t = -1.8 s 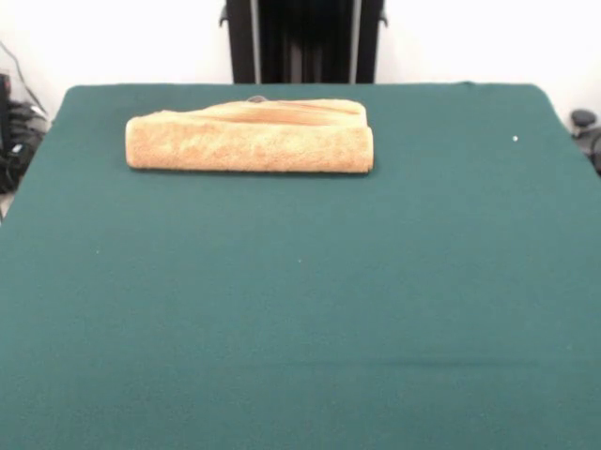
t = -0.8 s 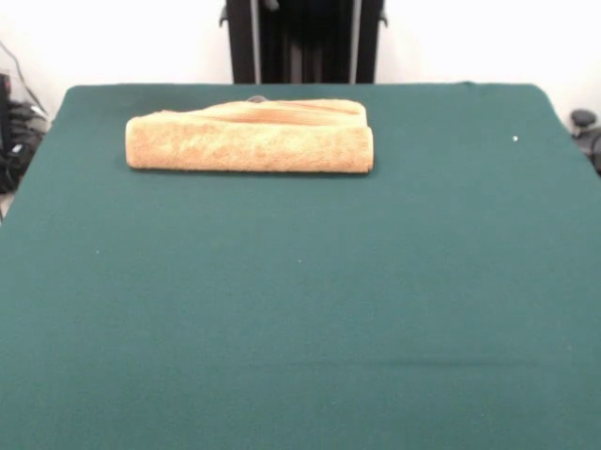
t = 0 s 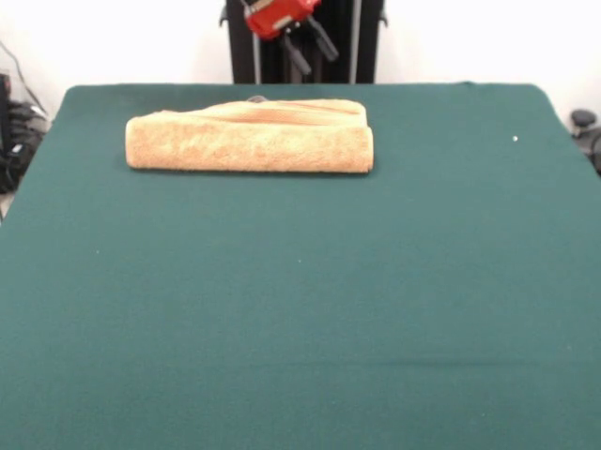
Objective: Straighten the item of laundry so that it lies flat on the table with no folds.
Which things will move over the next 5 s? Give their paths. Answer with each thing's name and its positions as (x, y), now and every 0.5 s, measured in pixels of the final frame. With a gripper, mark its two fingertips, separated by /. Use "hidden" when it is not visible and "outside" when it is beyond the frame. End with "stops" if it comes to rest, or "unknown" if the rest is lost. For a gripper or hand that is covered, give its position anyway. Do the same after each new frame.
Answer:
orange towel: (253, 139) (253, 139) (253, 139) (252, 139) (251, 140) (253, 141) (285, 135) (332, 119) (344, 116) stops
gripper: (335, 63)/(315, 74) (340, 92)/(323, 103) (338, 111)/(321, 121) (341, 114)/(323, 124) (326, 125)/(326, 125) (333, 125)/(333, 125) (378, 106)/(378, 107) (416, 76)/(416, 76) (442, 49)/(429, 50) (454, 30)/(440, 32) (423, 65)/(401, 67)

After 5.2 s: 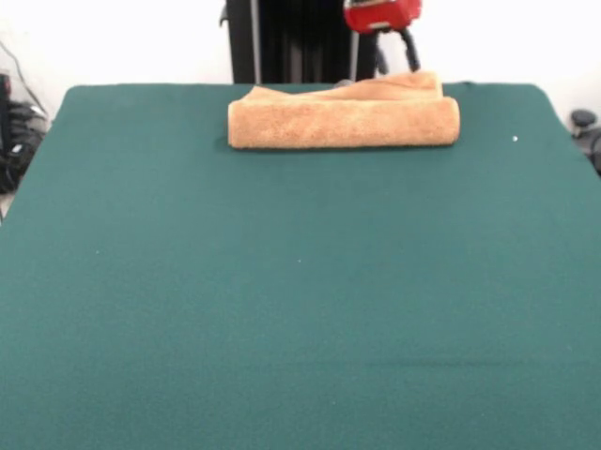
orange towel: (347, 116) (347, 116) (347, 116) (347, 116) (347, 117) (346, 119) (347, 128) (348, 130) (348, 133) (348, 134) (355, 138)
gripper: (412, 70)/(390, 72) (375, 80)/(353, 80) (337, 96)/(317, 97) (311, 121)/(292, 122) (316, 125)/(295, 127) (307, 122)/(285, 125) (298, 124)/(275, 128) (300, 136)/(277, 141) (318, 152)/(296, 160) (322, 155)/(301, 164) (342, 155)/(318, 165)

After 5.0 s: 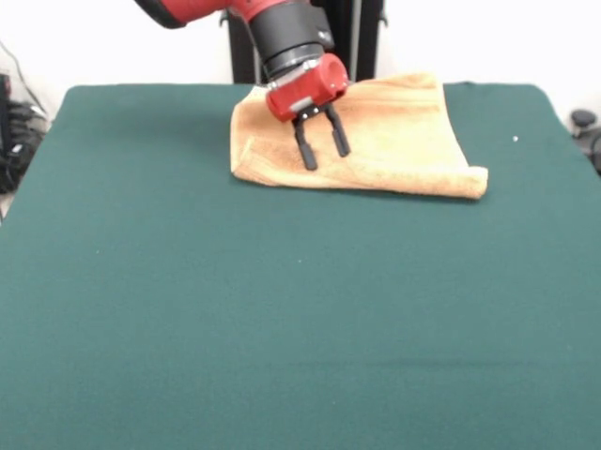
gripper: (342, 155)/(318, 165) (341, 155)/(317, 165) (327, 150)/(303, 160) (301, 124)/(276, 134) (309, 116)/(284, 126) (344, 89)/(320, 100) (376, 80)/(352, 92) (400, 91)/(377, 101) (387, 111)/(363, 116) (343, 116)/(318, 118) (321, 116)/(296, 117)

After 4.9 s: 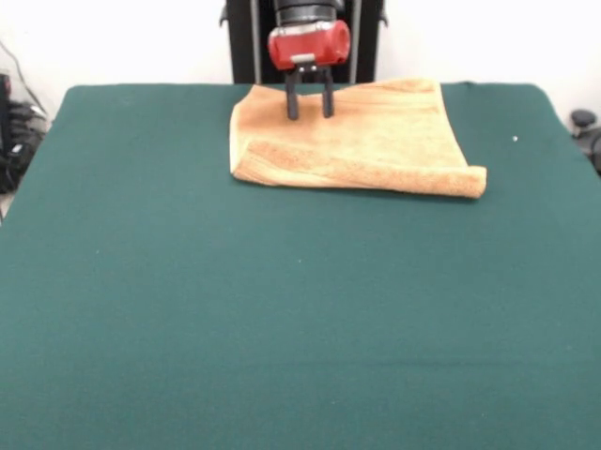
orange towel: (353, 140) (353, 140) (353, 140) (353, 142) (353, 143) (353, 144) (353, 148) (351, 157) stops
gripper: (324, 116)/(299, 117) (303, 126)/(278, 129) (295, 143)/(269, 147) (297, 149)/(272, 153) (299, 149)/(274, 155) (279, 147)/(252, 152) (260, 151)/(232, 157) (249, 152)/(218, 158) (254, 156)/(224, 163) (273, 146)/(250, 149) (312, 114)/(291, 118)

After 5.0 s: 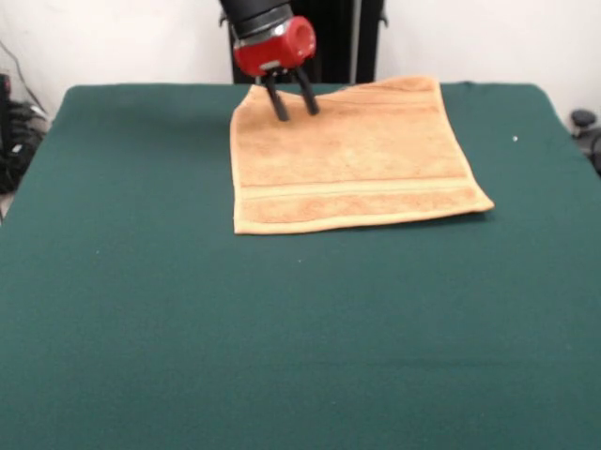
gripper: (312, 114)/(291, 118) (338, 89)/(317, 94) (356, 41)/(336, 45) (351, 46)/(328, 51) (355, 87)/(329, 93) (326, 96)/(299, 101) (276, 98)/(251, 102) (258, 103)/(234, 106) (268, 105)/(242, 109) (259, 109)/(245, 111) (234, 112)/(234, 112)

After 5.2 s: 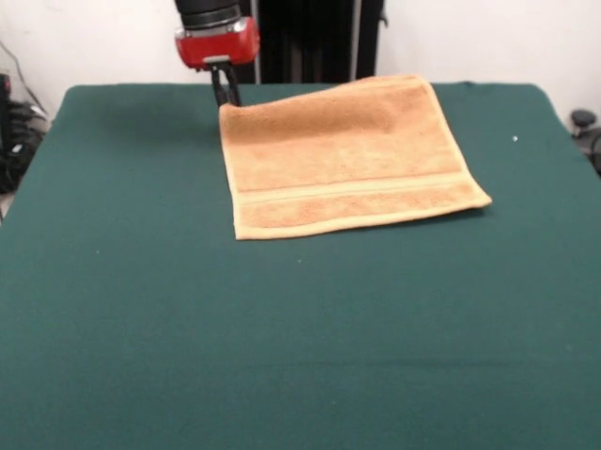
orange towel: (346, 157) (347, 155) (352, 147) (353, 143) (349, 141) (346, 140) (346, 140) (346, 140) (345, 140) (342, 138) (332, 137)
gripper: (235, 112)/(235, 112) (256, 100)/(256, 100) (280, 87)/(280, 87) (286, 80)/(286, 80) (278, 81)/(278, 81) (270, 89)/(270, 89) (270, 88)/(270, 88) (269, 88)/(269, 88) (267, 90)/(267, 90) (262, 79)/(262, 79) (238, 93)/(238, 93)

